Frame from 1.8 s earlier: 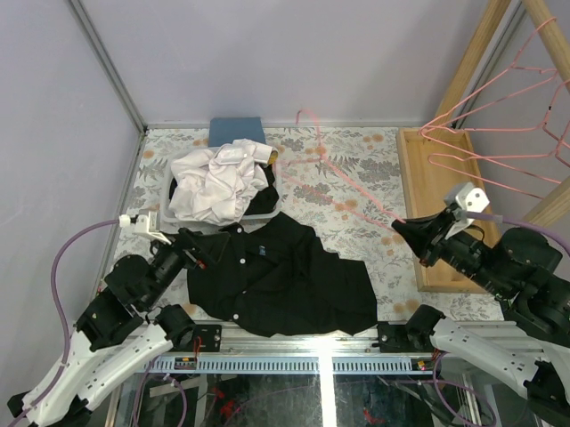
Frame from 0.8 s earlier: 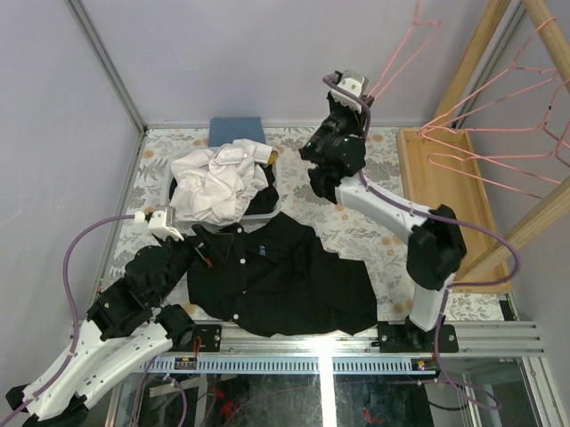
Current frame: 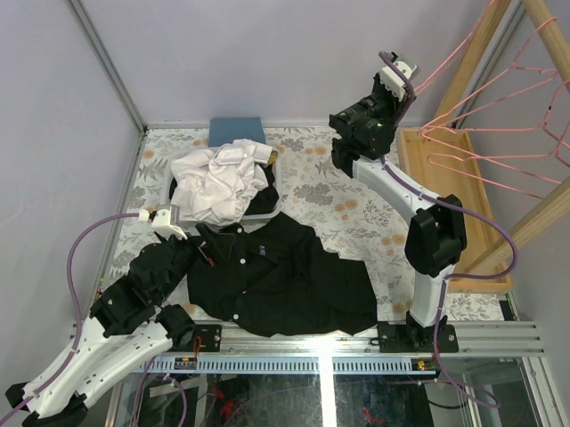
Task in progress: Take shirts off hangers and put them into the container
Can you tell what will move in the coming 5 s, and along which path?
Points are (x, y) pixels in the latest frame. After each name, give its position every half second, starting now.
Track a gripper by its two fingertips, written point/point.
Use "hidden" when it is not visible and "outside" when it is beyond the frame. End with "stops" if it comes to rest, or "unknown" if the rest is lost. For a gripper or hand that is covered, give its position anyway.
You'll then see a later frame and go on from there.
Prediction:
pink wire hanger: (457, 49) (444, 60) (430, 71) (464, 56) (492, 52) (491, 62) (490, 71) stops
left gripper: (237, 234)/(226, 261) (235, 234)/(224, 261) (232, 235)/(223, 262) (232, 235)/(223, 262) (235, 234)/(225, 261) (236, 234)/(226, 261) (237, 234)/(226, 261) (237, 234)/(226, 261) (224, 233)/(215, 259) (210, 231)/(203, 258) (217, 231)/(212, 258)
right gripper: (411, 92)/(414, 95) (400, 101)/(404, 105) (389, 111)/(393, 115) (414, 94)/(417, 97) (435, 76)/(438, 81) (414, 66)/(449, 90) (384, 74)/(443, 111) (317, 170)/(345, 195) (268, 226)/(282, 251) (242, 253)/(253, 282) (267, 241)/(274, 276)

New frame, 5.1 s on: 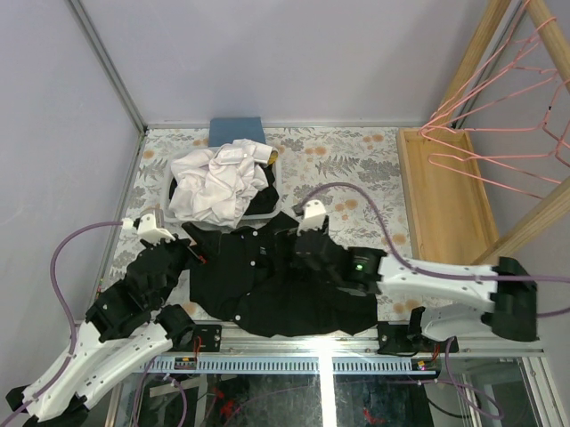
black button-up shirt: (280, 283) (280, 283) (291, 285) (303, 287) (308, 286) (310, 286) (311, 281) (322, 263) (342, 274) (336, 271) (316, 245)
right gripper: (276, 236)/(281, 273) (234, 247)/(243, 284) (253, 245)/(263, 281) (274, 243)/(283, 279) (273, 248)/(287, 282) (277, 257)/(292, 283) (299, 258)/(308, 273) (314, 245)/(321, 253) (315, 270)/(325, 281) (307, 268)/(317, 279) (301, 219)/(305, 226)

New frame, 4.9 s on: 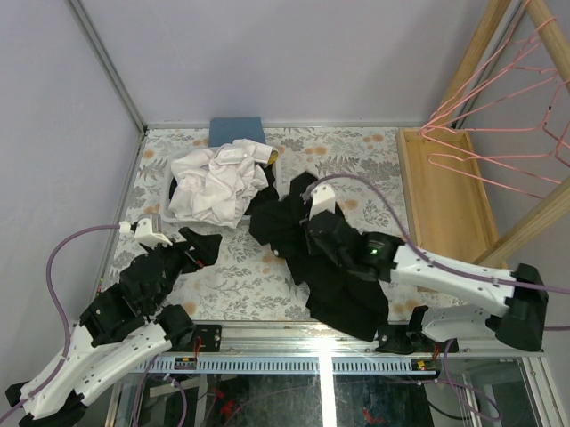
black button-up shirt: (322, 255) (282, 200) (264, 187) (258, 187) (255, 198) (254, 199) (253, 197) (252, 195) (249, 193) stops
left gripper: (222, 235)/(216, 262) (211, 223)/(212, 248) (189, 195)/(207, 215) (151, 173)/(175, 198) (139, 192)/(166, 211) (140, 198)/(169, 215) (143, 197)/(171, 214) stops
right gripper: (305, 227)/(308, 234) (278, 177)/(282, 184) (251, 151)/(255, 159) (242, 151)/(247, 158) (227, 172)/(234, 178) (244, 182)/(252, 195) (272, 186)/(280, 209) (296, 194)/(305, 225) (296, 219)/(305, 246) (293, 238)/(302, 259) (288, 250)/(297, 265)

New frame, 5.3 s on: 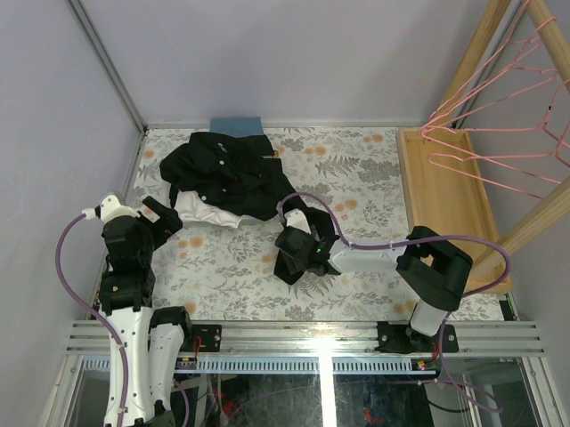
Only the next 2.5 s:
black button-up shirt: (248, 192) (233, 180) (226, 176) stops
left gripper: (148, 197)/(175, 213) (148, 197)/(175, 213) (147, 197)/(175, 213) (147, 197)/(175, 213) (140, 193)/(170, 205) (132, 190)/(165, 198)
right gripper: (284, 258)/(293, 270) (314, 201)/(318, 206) (229, 163)/(234, 170) (204, 173)/(212, 196) (252, 200)/(265, 214) (301, 228)/(320, 230)

